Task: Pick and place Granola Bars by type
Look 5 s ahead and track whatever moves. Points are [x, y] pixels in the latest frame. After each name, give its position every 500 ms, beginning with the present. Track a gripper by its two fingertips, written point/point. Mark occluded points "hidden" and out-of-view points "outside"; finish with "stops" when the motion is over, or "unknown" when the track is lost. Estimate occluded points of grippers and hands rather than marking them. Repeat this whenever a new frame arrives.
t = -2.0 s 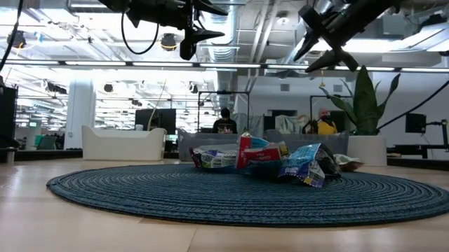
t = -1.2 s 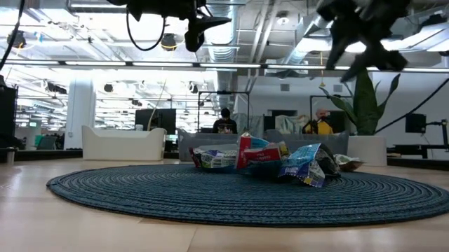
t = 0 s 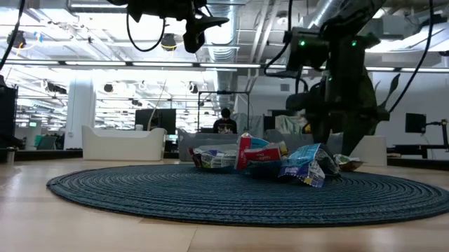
crumpled green and tan wrapper: [347, 162] [349, 163] [321, 136] [310, 129] [309, 136] hidden hidden hidden hidden hidden hidden
robot's left gripper: [229, 18]/outside [229, 18]/outside [229, 18]/outside [229, 18]/outside [229, 18]/outside [230, 10]/outside [202, 35]/[199, 10] [195, 105]/[192, 91] [211, 146]/[205, 142] [222, 173]/[215, 174] [221, 169]/[218, 169]
robot's right gripper: [320, 155]/[343, 157] [330, 171]/[352, 170] [328, 157]/[331, 157] [281, 91]/[283, 91] [293, 97]/[299, 98] [268, 79]/[279, 88] [316, 44]/[314, 58] [364, 22]/[359, 37] [370, 10]/[365, 25] stops

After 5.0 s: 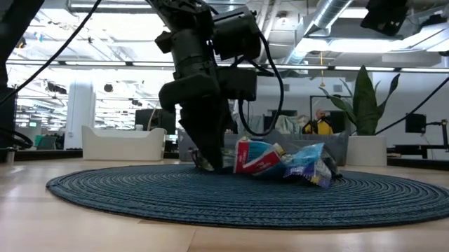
wrapper with white label: [222, 160] [224, 129] [224, 103] [216, 108] [215, 145] hidden hidden hidden hidden hidden hidden
red and blue wrapper: [253, 155] [248, 160] [245, 164] stops
robot's left gripper: [221, 169]/[218, 169] [196, 137]/[194, 137] [215, 98]/[215, 99] [206, 101]/[207, 101] [211, 105]/[217, 104] [226, 92]/[228, 86] [229, 45]/[230, 41] [200, 60]/[201, 58] [190, 67]/[191, 64] [186, 65]/[186, 62] [184, 68]/[185, 66]
robot's right gripper: [370, 12]/[364, 26] [368, 14]/[362, 28] [368, 14]/[362, 28] [368, 14]/[362, 28] [368, 14]/[362, 28] [374, 16]/[369, 30] [386, 42]/[381, 55] [356, 55]/[355, 67] [312, 102]/[317, 110] [299, 123]/[301, 129] [302, 157]/[306, 160]

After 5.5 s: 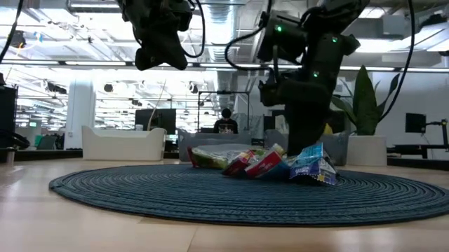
dark purple wrapper: [313, 164] [280, 135] [247, 105] [222, 122] [215, 141] stops
light blue and purple wrapper: [313, 165] [313, 165] [313, 165] [313, 165] [313, 165] [313, 165] [313, 165] [312, 165] [327, 166] [322, 152] [279, 97]
red and blue wrapper: [270, 163] [270, 163] [270, 163] [270, 163] [270, 163] [270, 163] [270, 163] [270, 163] [288, 164] [287, 164] [283, 164]
red and blue wrapper: [247, 165] [247, 165] [247, 165] [247, 165] [247, 165] [247, 165] [247, 165] [247, 165] [260, 165] [259, 165] [248, 165]
round blue woven placemat: [253, 195] [253, 195] [253, 195] [253, 195] [253, 195] [253, 195] [253, 195] [253, 195] [265, 196] stops
robot's left gripper: [184, 68]/[185, 66] [182, 68]/[183, 66] [173, 64]/[174, 62] [175, 64]/[176, 62] [175, 65]/[176, 63] [176, 63]/[177, 61] [178, 60]/[179, 58] [166, 68]/[166, 66] [163, 69]/[162, 67] stops
robot's right gripper: [293, 164]/[295, 165] [264, 124]/[265, 124] [238, 86]/[240, 87] [233, 82]/[237, 85] [248, 71]/[252, 85] [340, 66]/[334, 85] [300, 75]/[312, 89] [301, 126]/[323, 141] [309, 153]/[334, 166] [318, 158]/[324, 160] [278, 85]/[279, 86]

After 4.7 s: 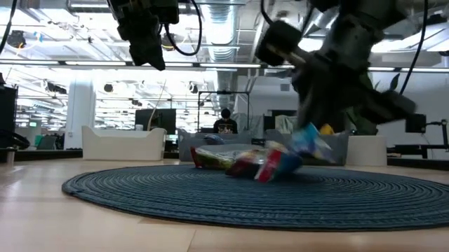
light blue and purple wrapper: [311, 143] [258, 67] [252, 76] [237, 99] [231, 101] hidden hidden hidden hidden hidden hidden
robot's left gripper: [162, 69]/[162, 67] [162, 69]/[161, 68] [182, 59]/[183, 56] [199, 49]/[200, 47] [198, 50]/[200, 48] [196, 56]/[198, 54] [196, 50]/[197, 48] [193, 58]/[193, 55] [205, 64]/[206, 62] [211, 112]/[211, 110] [215, 134]/[215, 133]
robot's right gripper: [303, 139]/[304, 140] [256, 62]/[256, 63] [249, 68]/[249, 68] [234, 90]/[234, 90] [225, 89]/[228, 91] [224, 83]/[229, 91] [234, 69]/[235, 82] [291, 30]/[288, 50] [320, 8]/[316, 20] [371, 36]/[365, 49] [383, 43]/[375, 54]

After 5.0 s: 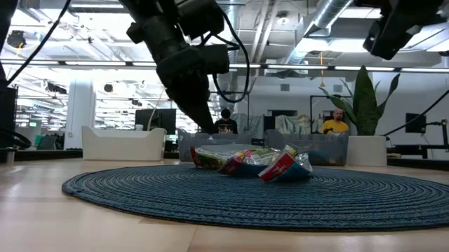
red and green wrapper: [226, 157] [226, 157] [226, 157] [225, 150] [224, 127] [196, 95] [145, 93] hidden hidden hidden hidden
robot's left gripper: [214, 134]/[214, 133] [221, 133]/[219, 130] [221, 156]/[219, 155] [223, 166]/[222, 167] [226, 139]/[226, 138] [198, 97]/[200, 96] [136, 98]/[139, 99] [125, 104]/[130, 105] [124, 104]/[134, 105] [171, 88]/[178, 84] [197, 59]/[203, 50]

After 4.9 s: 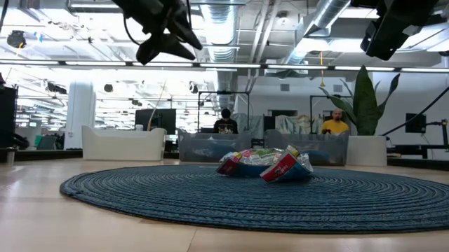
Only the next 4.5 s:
red and yellow wrapper: [246, 158] [246, 158] [246, 158] [246, 158] [246, 158] [244, 158] [240, 146] [236, 126] [212, 96] [161, 89]
robot's left gripper: [196, 59]/[201, 50] [221, 94]/[224, 91] [249, 108]/[252, 108] [241, 136]/[242, 140] [244, 146]/[245, 149] [241, 158]/[241, 164] [241, 159]/[241, 160] [239, 132]/[239, 132] [204, 100]/[205, 100] [154, 93]/[155, 93]
robot's right gripper: [378, 43]/[371, 55] [379, 44]/[371, 55] [380, 45]/[372, 56] [380, 47]/[372, 58] [353, 58]/[350, 65] [352, 57]/[349, 64] [352, 57]/[349, 64] [352, 57]/[349, 64] [351, 56]/[348, 62] [345, 47]/[341, 55]

